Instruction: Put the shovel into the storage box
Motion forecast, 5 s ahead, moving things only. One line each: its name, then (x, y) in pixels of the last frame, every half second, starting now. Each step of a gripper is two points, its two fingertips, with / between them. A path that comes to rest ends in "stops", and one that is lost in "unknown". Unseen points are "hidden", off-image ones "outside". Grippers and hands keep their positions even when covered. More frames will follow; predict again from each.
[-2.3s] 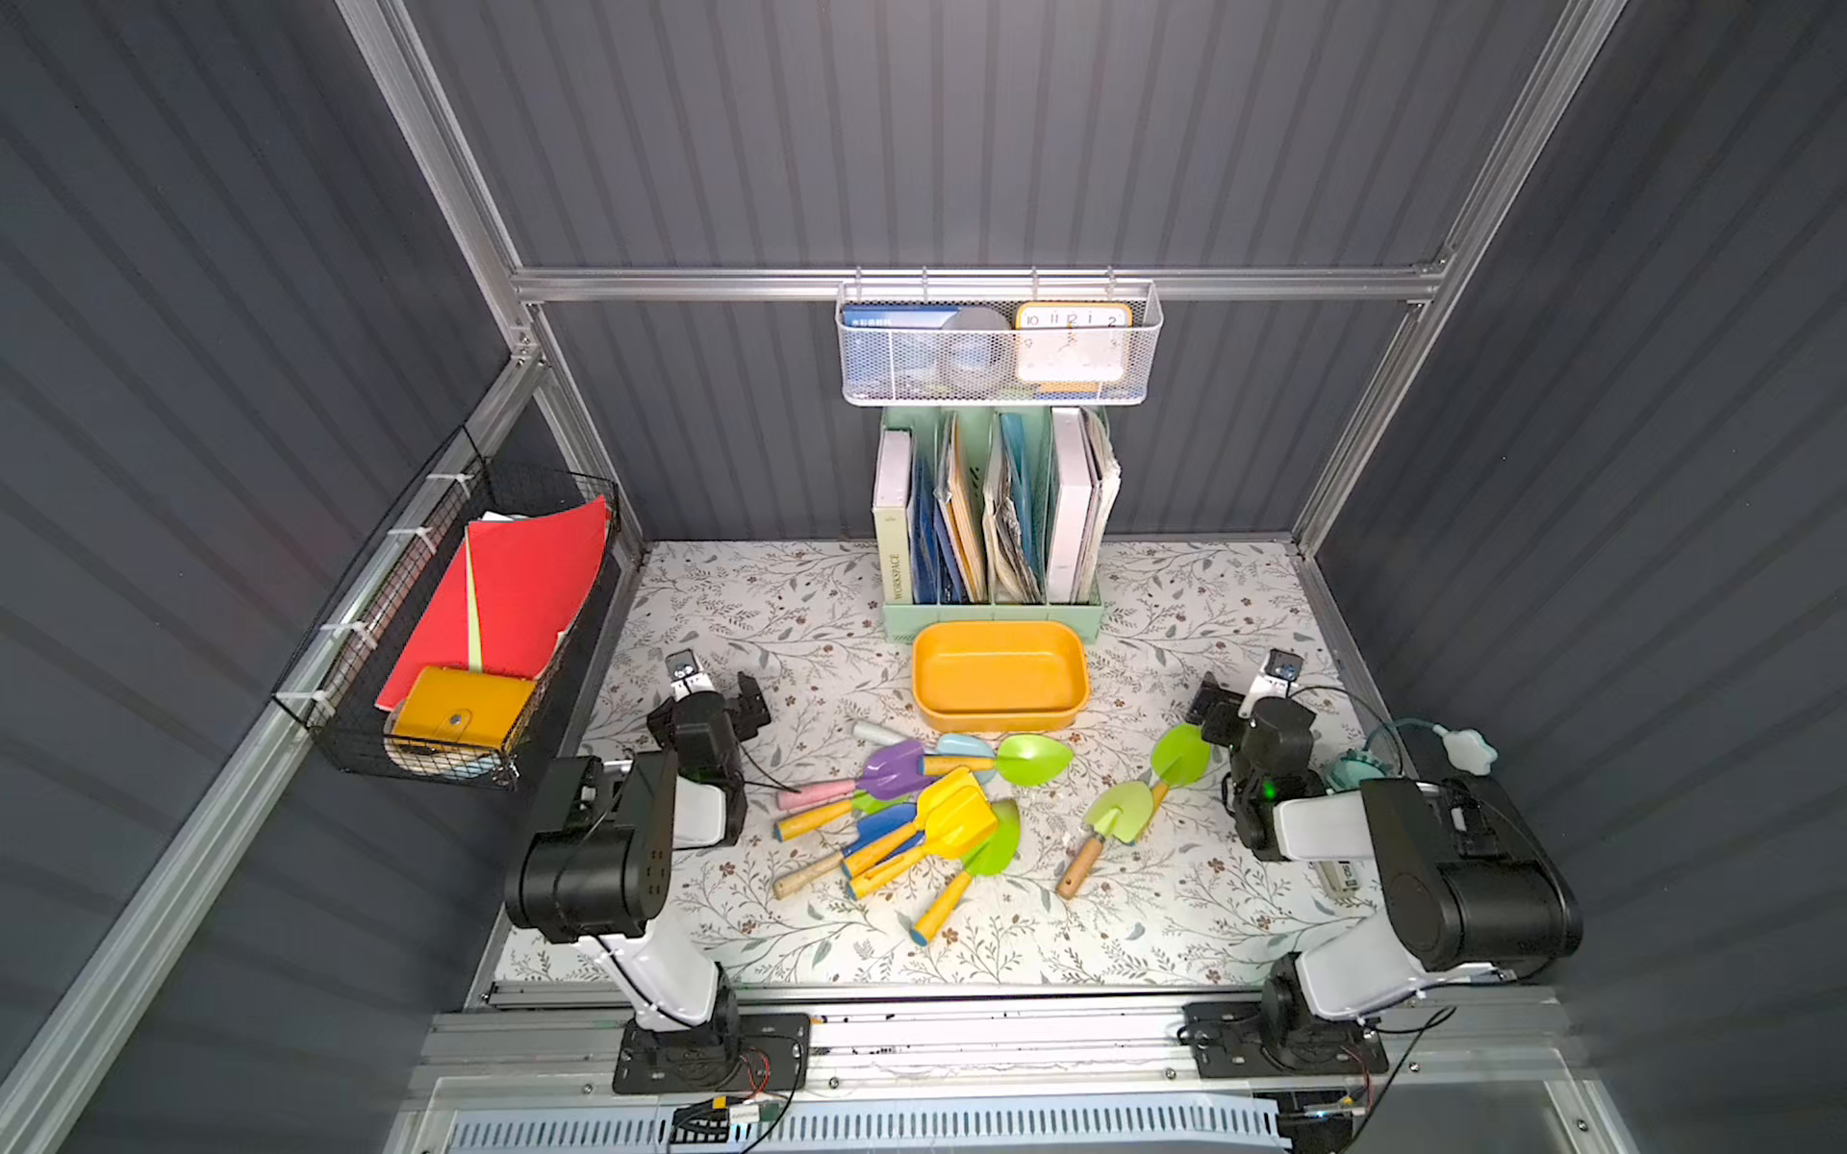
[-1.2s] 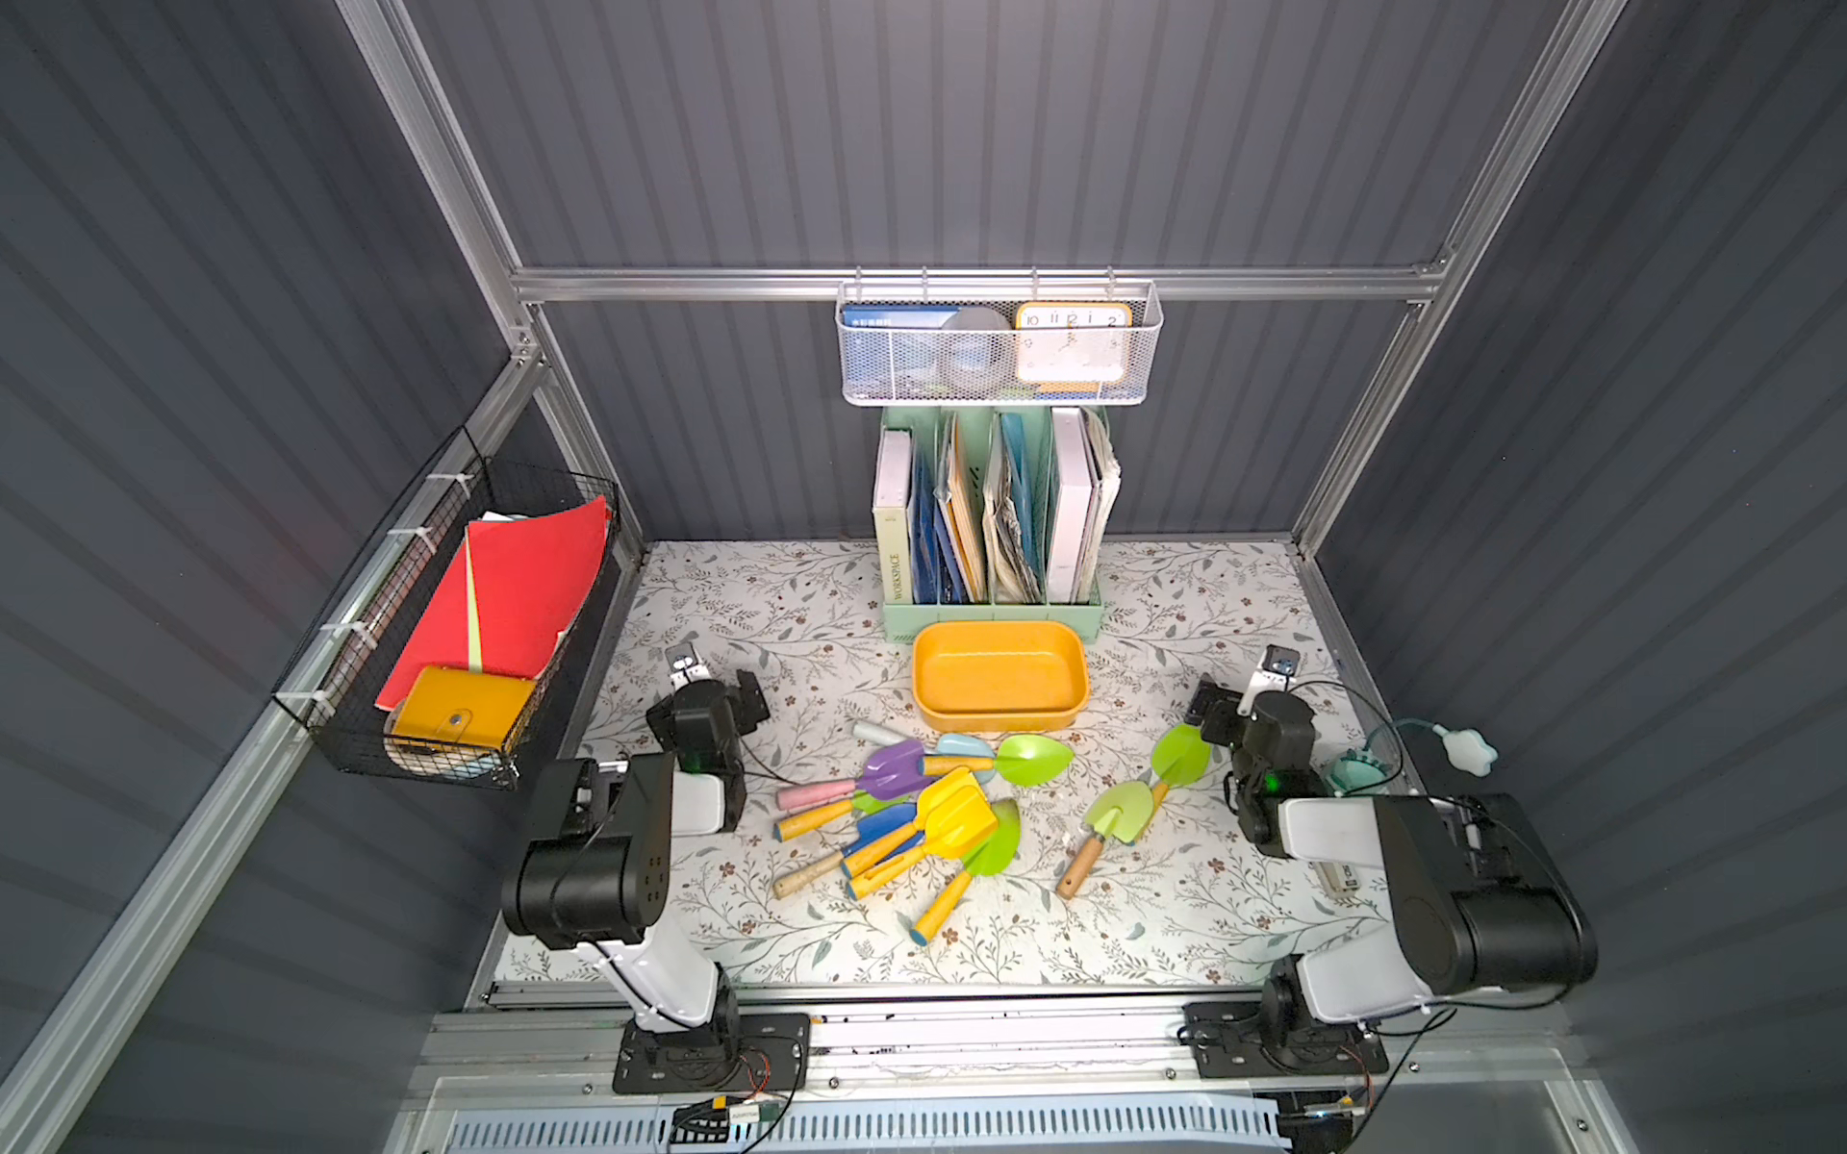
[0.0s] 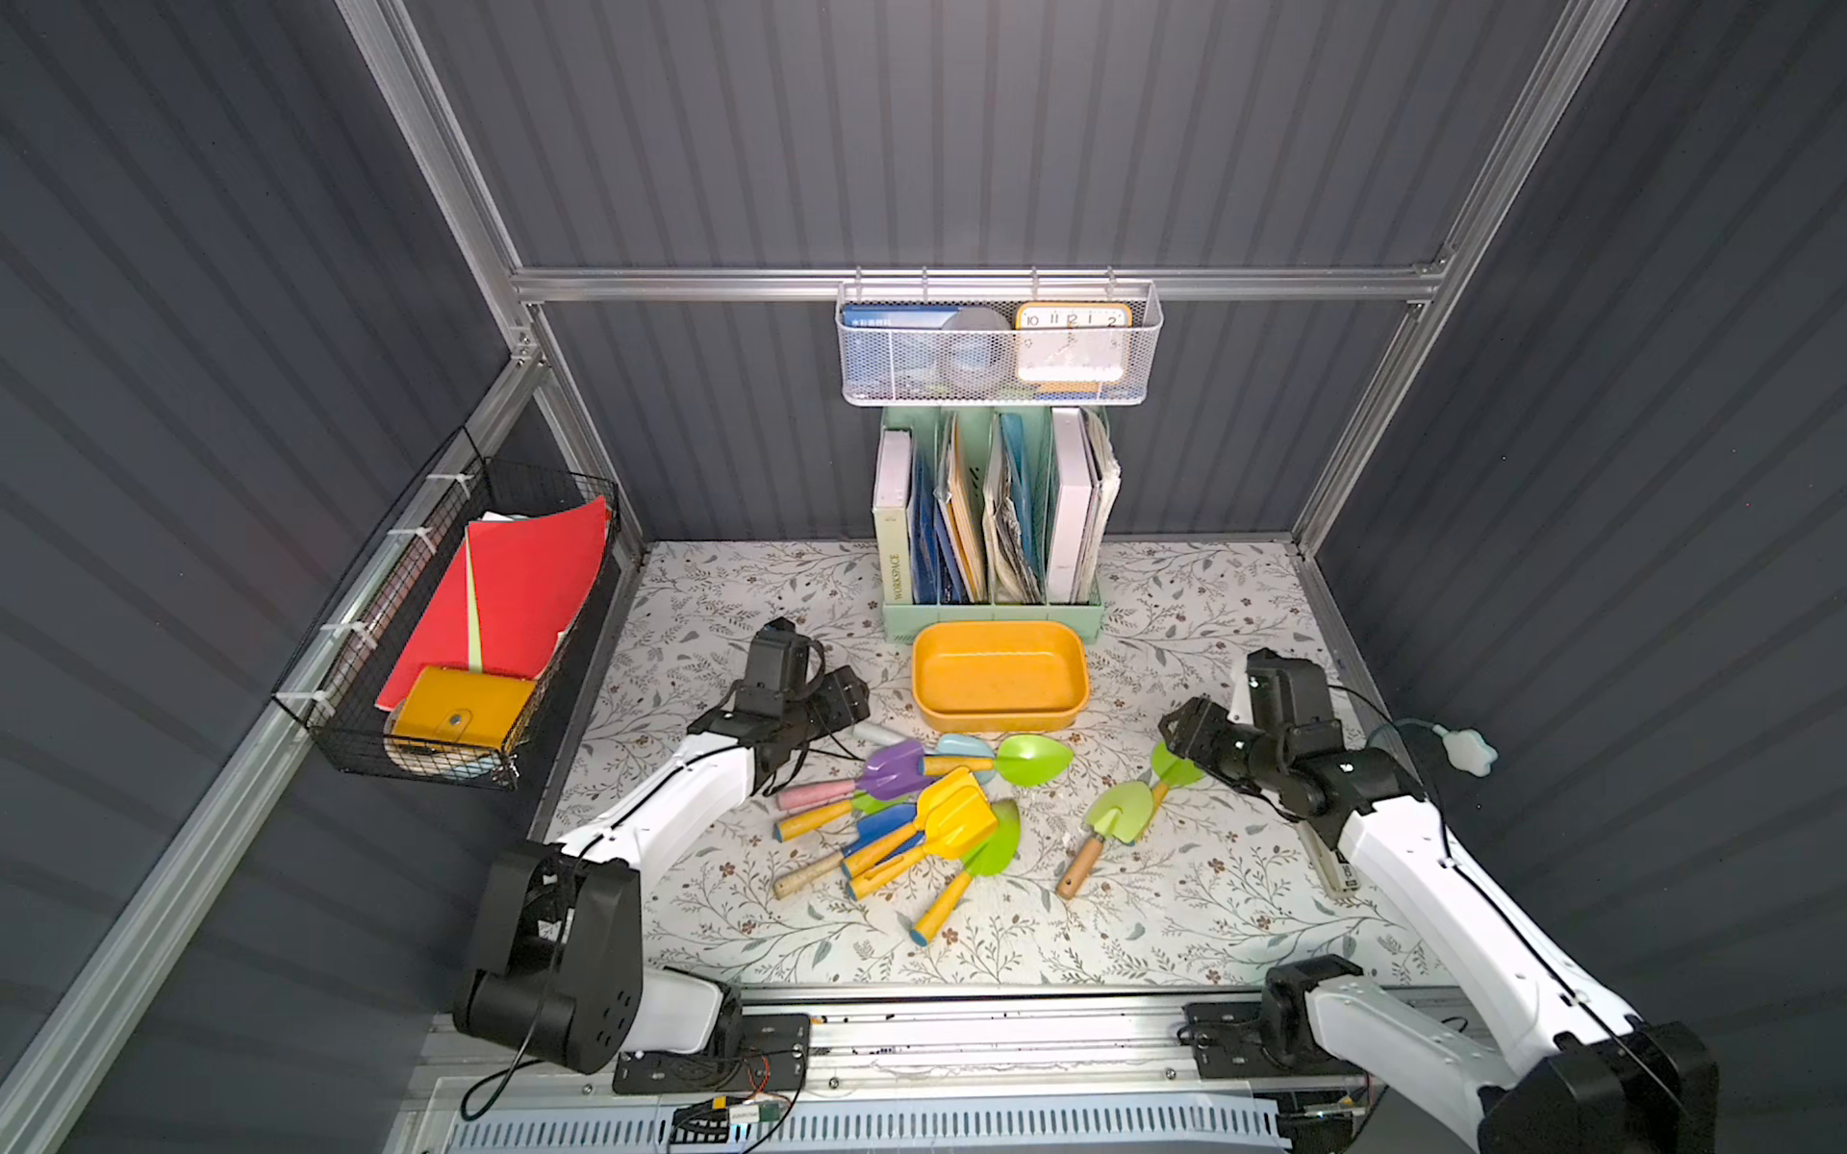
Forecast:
orange storage box: (998, 675) (998, 675) (998, 675) (998, 675) (1000, 675) (1011, 675) (1029, 678) (1041, 686) (1051, 693) stops
robot's left gripper: (821, 708)/(864, 689) (866, 726)/(907, 710) (862, 732)/(902, 714) (880, 690)/(920, 673) (898, 681)/(925, 672) (923, 700)/(938, 694) (965, 710)/(981, 703) (977, 715)/(1006, 703) (965, 714)/(1000, 702) stops
robot's right gripper: (1163, 722)/(1198, 741) (1104, 800)/(1140, 811) (1076, 823)/(1114, 834) (1067, 837)/(1104, 849) (1072, 841)/(1108, 853) (1066, 802)/(1104, 816) (1041, 709)/(1074, 732) (1055, 718)/(1073, 732) (1108, 730)/(1115, 734) (1120, 713)/(1124, 714) (1103, 697)/(1106, 698)

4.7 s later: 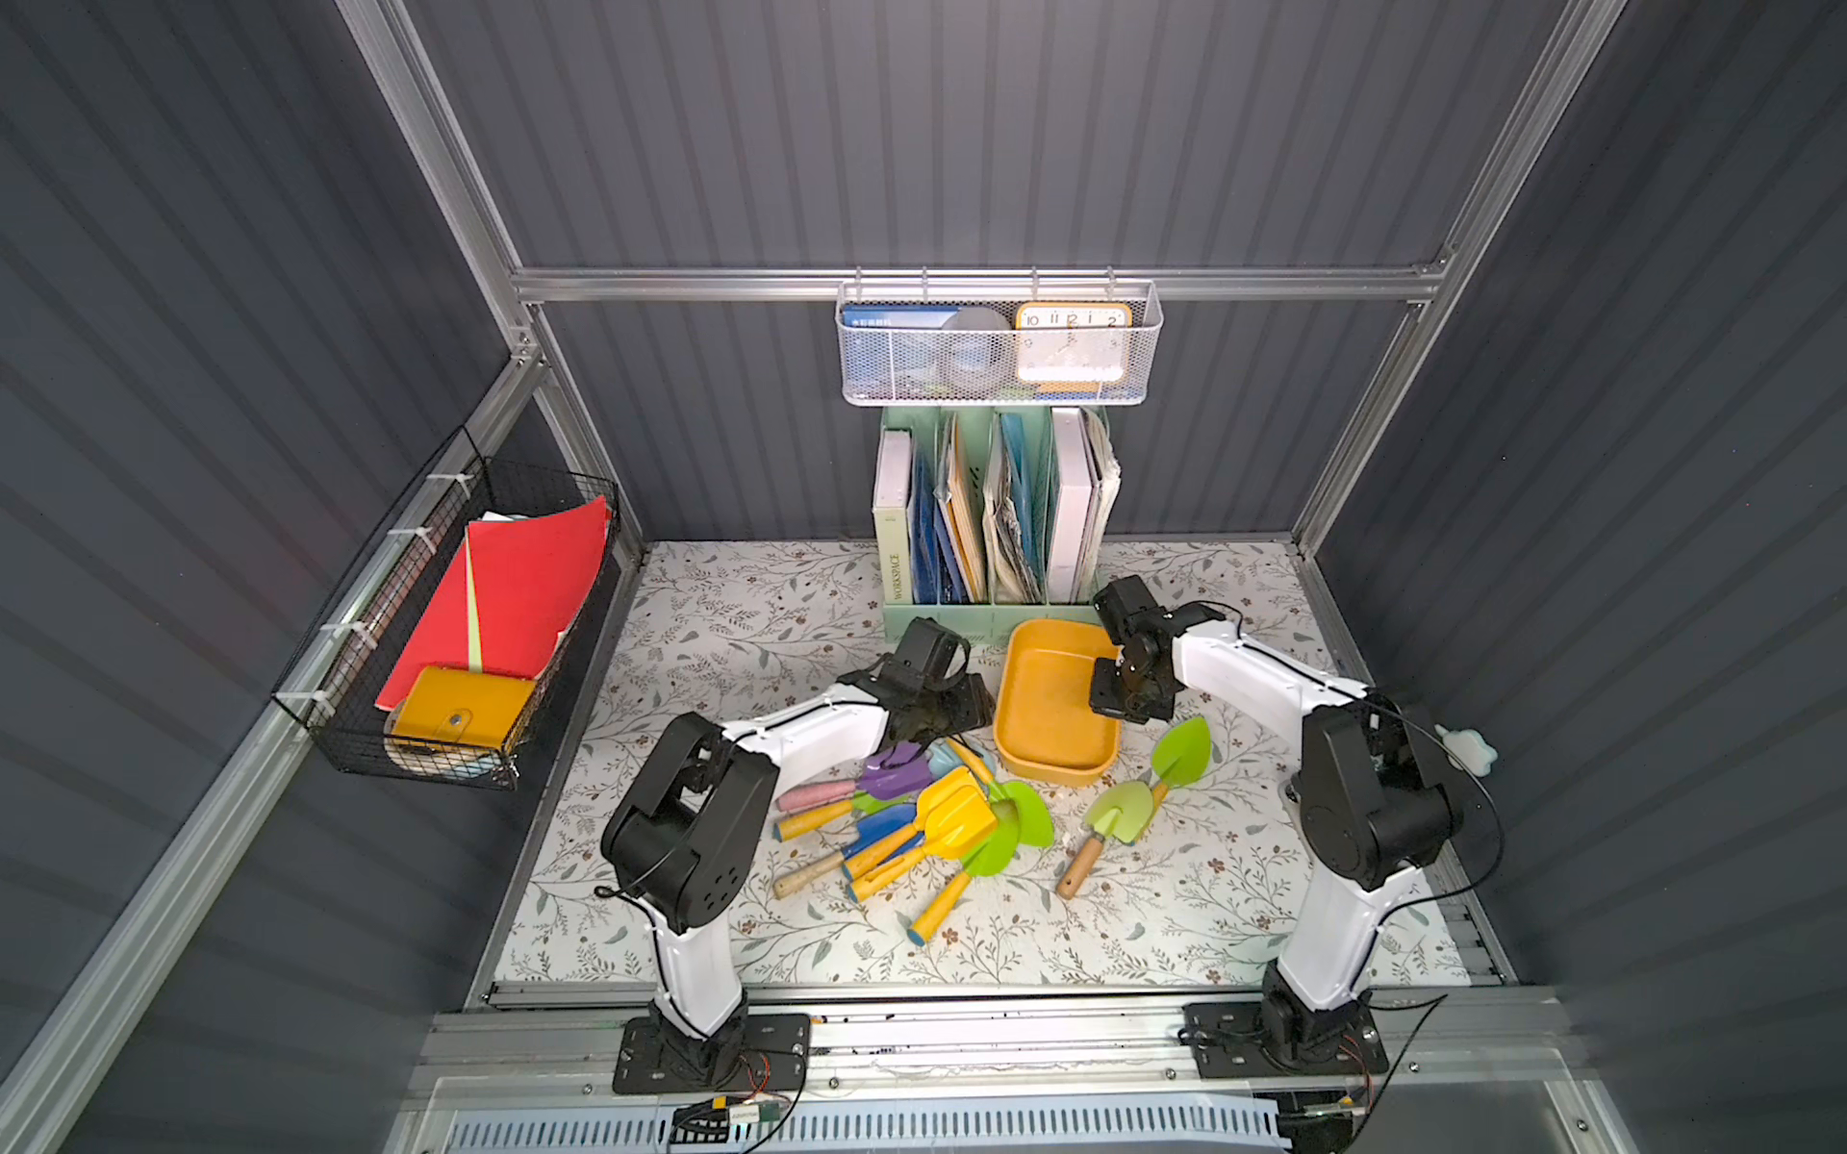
light green shovel with wooden handle: (1105, 837) (1105, 837) (1105, 837) (1105, 837) (1105, 837) (1105, 837) (1109, 835) (1115, 833) (1115, 814) (1090, 729) (1039, 675)
robot's left gripper: (958, 716)/(994, 706) (962, 715)/(994, 706) (957, 717)/(992, 707) (932, 700)/(971, 691) (910, 731)/(950, 721) stops
robot's right gripper: (1113, 710)/(1117, 711) (1099, 697)/(1104, 697) (1099, 675)/(1118, 676) (1134, 754)/(1166, 761) (1089, 841)/(1124, 849) (1082, 849)/(1111, 856) (1082, 847)/(1100, 853) (1084, 853)/(1101, 859) (1115, 833)/(1133, 840) (1096, 737)/(1114, 740) (1032, 694)/(1049, 694)

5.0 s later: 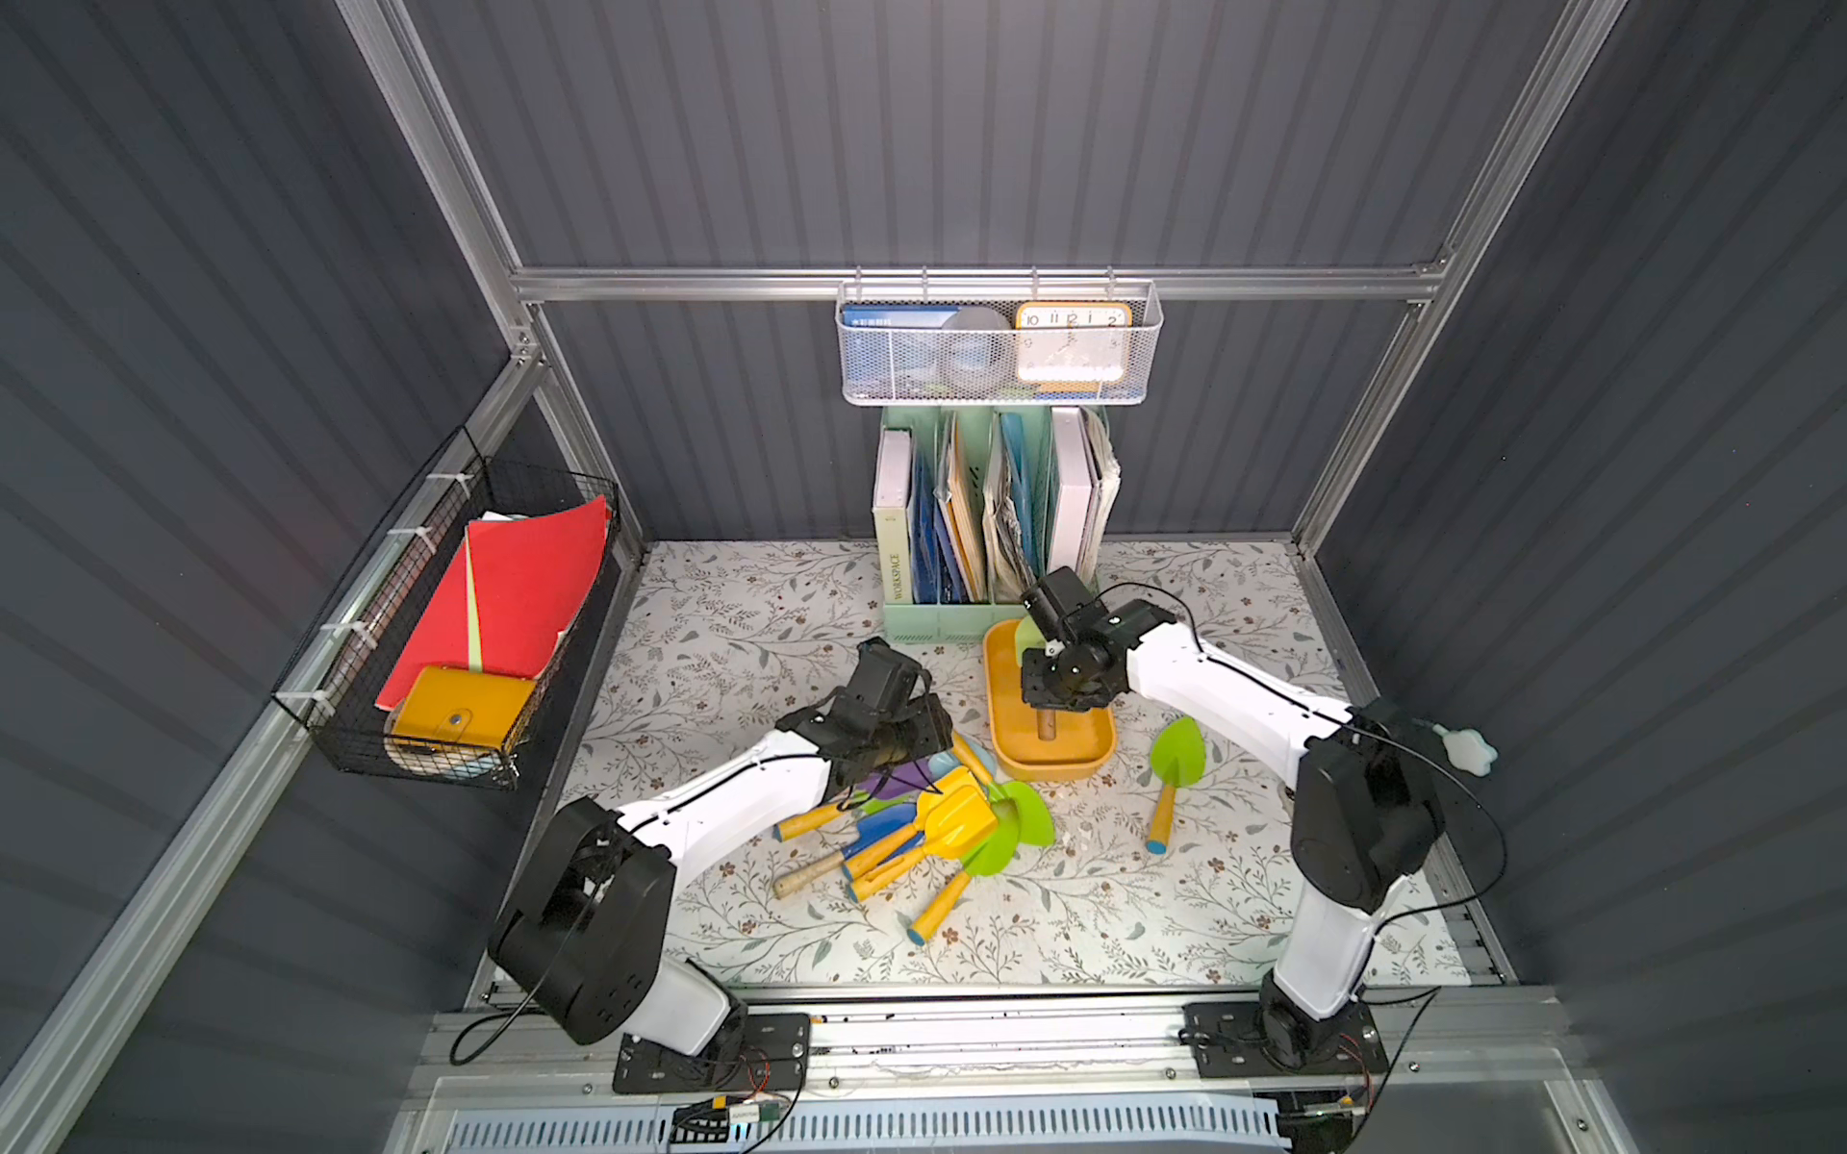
light green shovel with wooden handle: (1039, 675) (1026, 700) stops
green shovel with yellow handle: (1172, 782) (1172, 782) (1172, 782) (1172, 782) (1172, 782) (1172, 782) (1172, 782) (1175, 788) (1180, 766) (1160, 690) (1056, 675)
robot's left gripper: (909, 735)/(948, 722) (907, 743)/(947, 729) (906, 746)/(946, 732) (905, 747)/(946, 734) (914, 752)/(961, 740) (958, 752)/(1003, 746) (996, 772)/(1041, 771) (1007, 774)/(1051, 773) (1006, 771)/(1051, 770) (977, 759)/(1023, 755) (944, 779)/(990, 772)
robot's right gripper: (1032, 694)/(1049, 694) (1017, 716)/(1032, 716) (1007, 713)/(1025, 714) (1008, 700)/(1033, 703) (1041, 713)/(1081, 717) (1118, 747)/(1161, 758) (1156, 813)/(1191, 825) (1153, 834)/(1179, 845) (1163, 824)/(1182, 832) (1124, 740)/(1142, 746) (1048, 721)/(1066, 723)

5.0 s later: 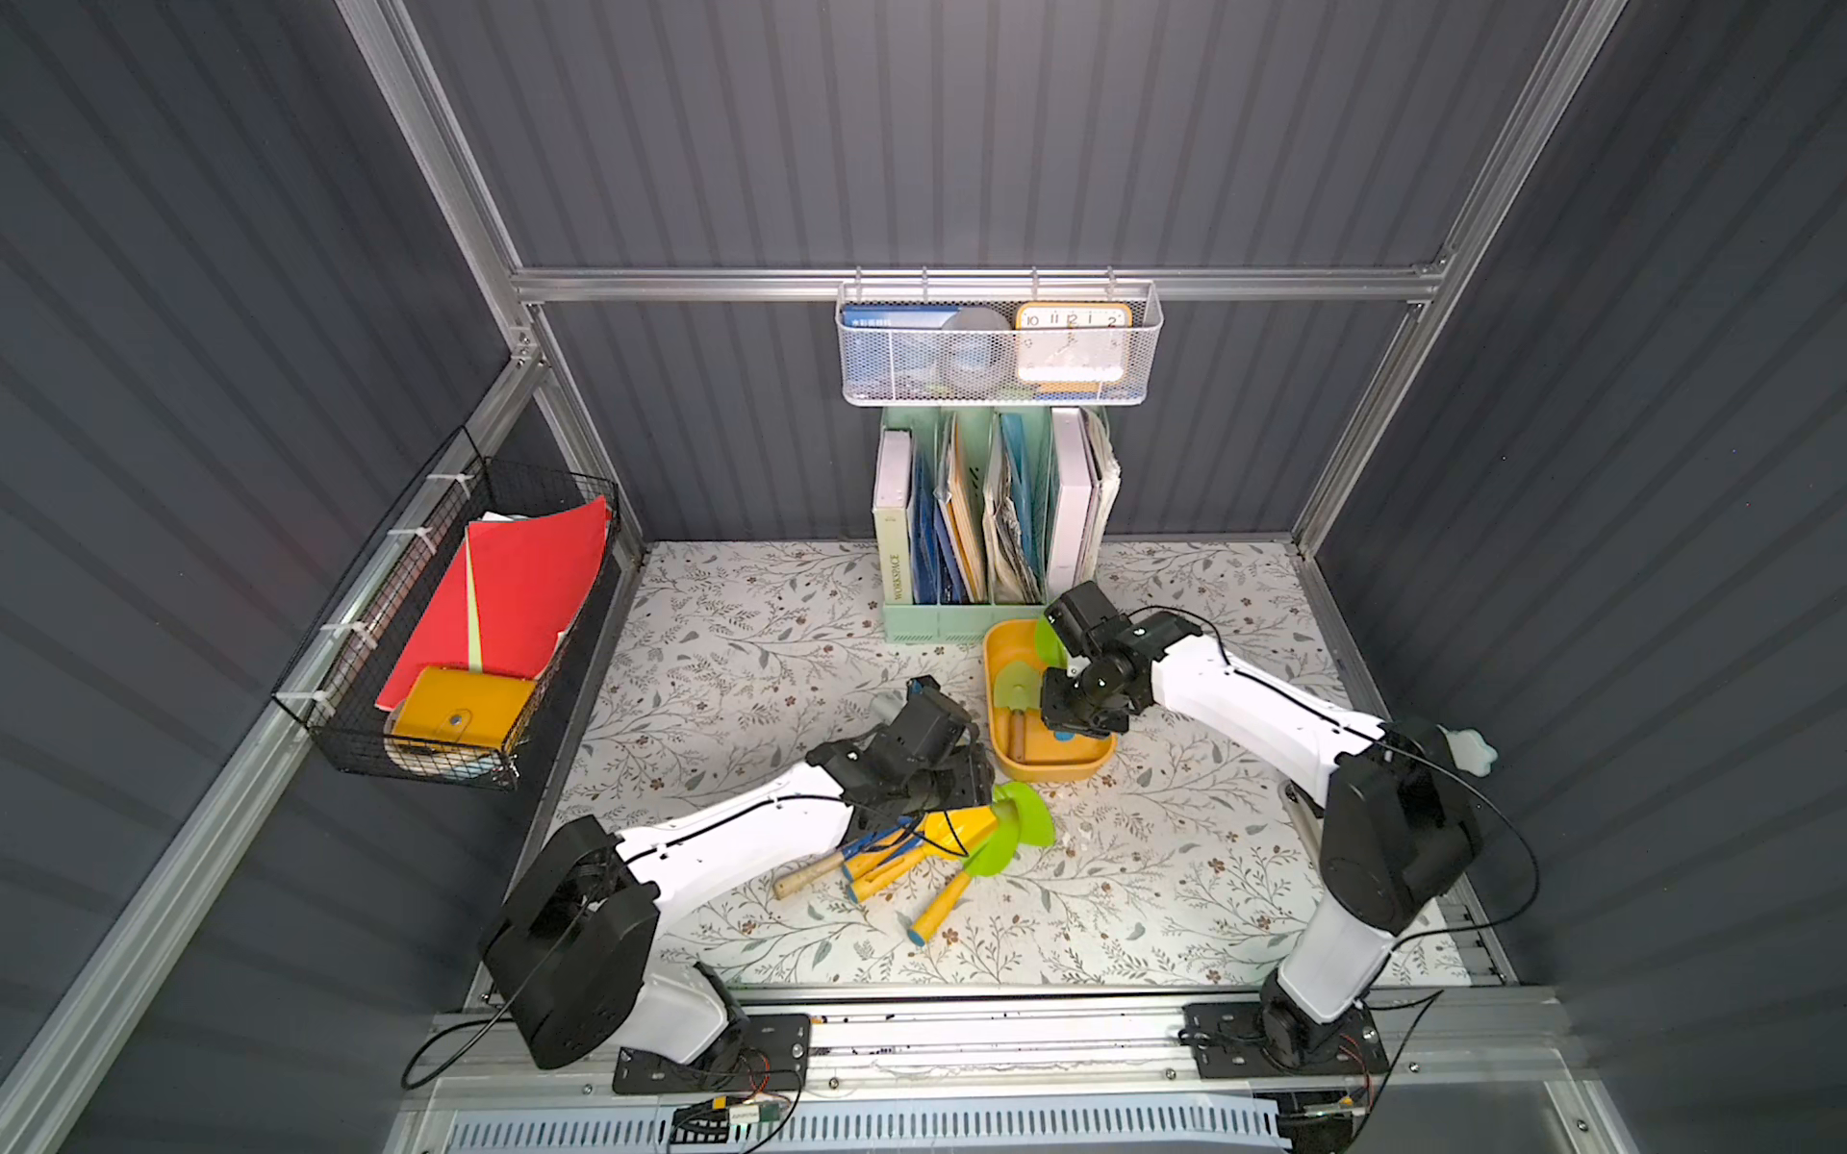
green shovel with yellow handle: (970, 868) (970, 868) (970, 868) (970, 868) (970, 868) (970, 868) (970, 868) (973, 871) (980, 876) (995, 872) (1013, 863)
robot's left gripper: (944, 779)/(990, 772) (941, 788)/(984, 781) (930, 805)/(974, 800) (921, 813)/(966, 808) (911, 827)/(955, 825) (919, 842)/(963, 843) (926, 877)/(971, 884) (940, 890)/(980, 900) (948, 894)/(977, 902) (975, 880)/(989, 884) (990, 870)/(1003, 873)
robot's right gripper: (1048, 721)/(1066, 723) (1044, 732)/(1061, 733) (1046, 738)/(1063, 739) (1044, 721)/(1068, 723) (1061, 712)/(1089, 714) (1089, 750)/(1118, 754) (1100, 787)/(1130, 793) stops

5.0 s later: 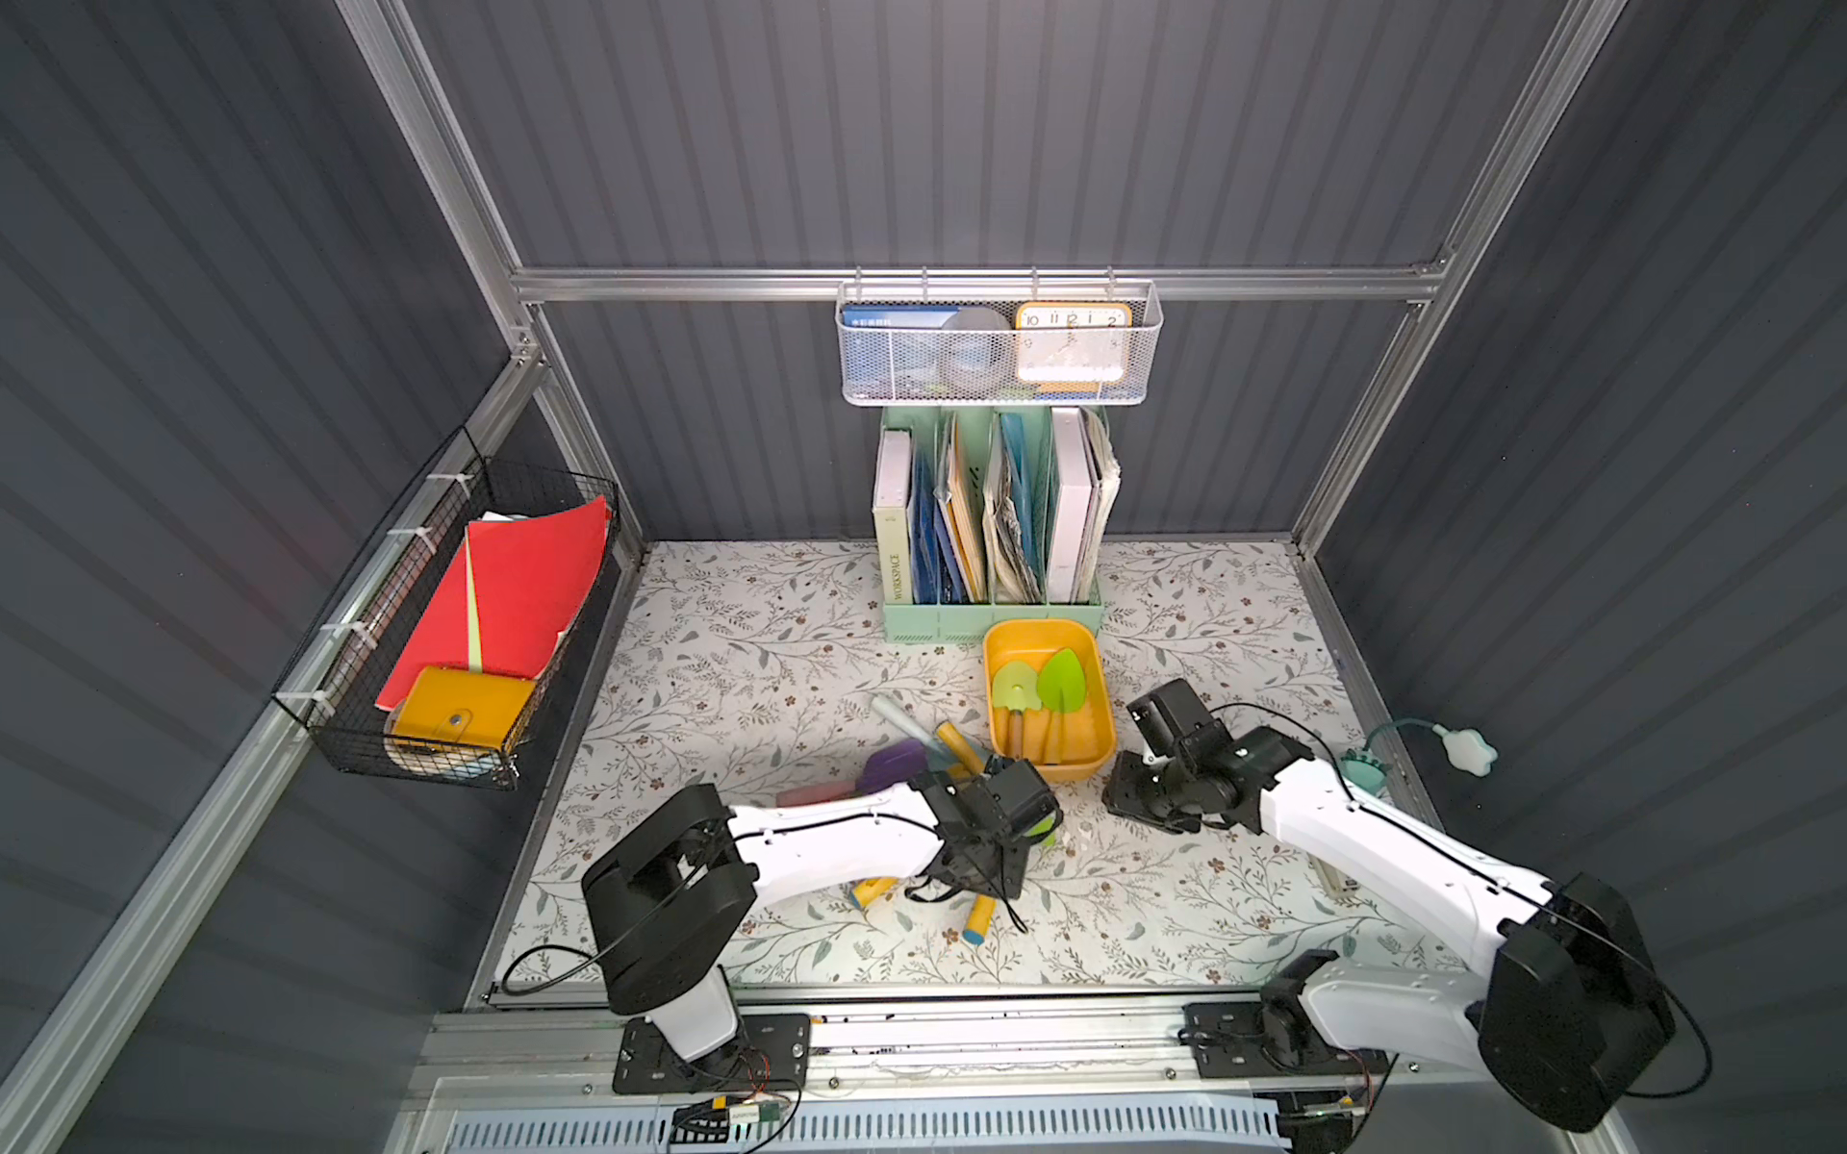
green shovel with yellow handle: (1013, 863) (1042, 831) (1062, 877) (1062, 880) (1062, 880) (1062, 880) (1071, 866) (1105, 782) (1087, 679) (1070, 685) (1069, 691)
robot's left gripper: (990, 870)/(1003, 873) (1027, 835)/(1040, 838) (1050, 790)/(1064, 792) (1003, 834)/(1045, 844) (1019, 894)/(1062, 910) (1028, 914)/(1051, 924) (1043, 907)/(1059, 915) (1084, 803)/(1101, 807) (1074, 706)/(1091, 707) stops
robot's right gripper: (1104, 797)/(1131, 804) (1105, 791)/(1132, 799) (1104, 785)/(1132, 793) (1112, 796)/(1141, 804) (1132, 804)/(1162, 813) (1138, 815)/(1166, 825) (1140, 817)/(1169, 826) (1146, 803)/(1174, 814) (1144, 803)/(1172, 814) (1141, 789)/(1169, 800) (1147, 786)/(1175, 797)

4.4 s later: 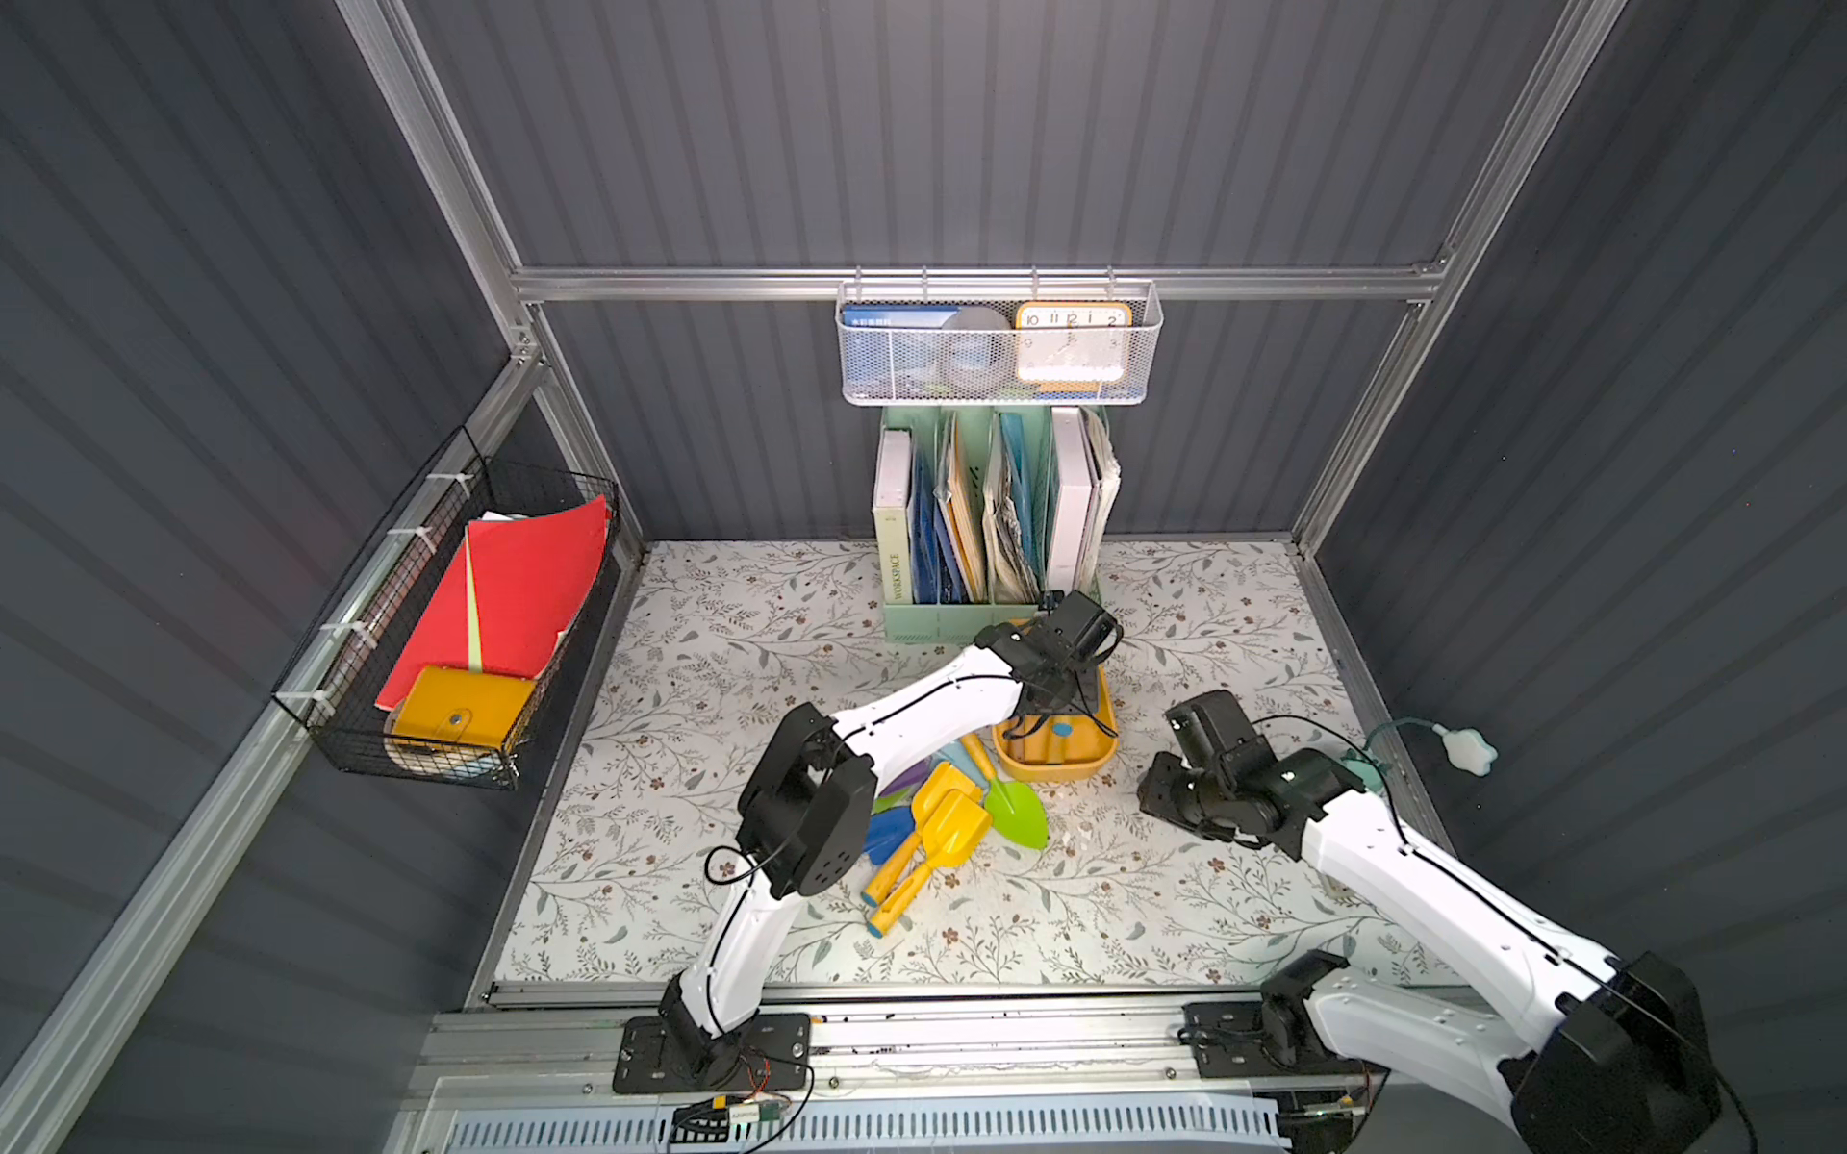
robot's left gripper: (1061, 692)/(1076, 691) (1066, 704)/(1081, 702) (1072, 711)/(1086, 708) (1068, 709)/(1094, 703) (1051, 704)/(1083, 698) (1008, 721)/(1048, 719) (935, 788)/(979, 787) (912, 818)/(956, 816) (899, 853)/(942, 851) (912, 874)/(951, 873) (924, 887)/(955, 887)
robot's right gripper: (1140, 790)/(1168, 801) (1146, 786)/(1174, 798) (1148, 783)/(1176, 795) (1149, 783)/(1177, 794) (1139, 772)/(1169, 783) (1116, 781)/(1146, 790) (1065, 812)/(1095, 813) (1043, 823)/(1073, 821) stops

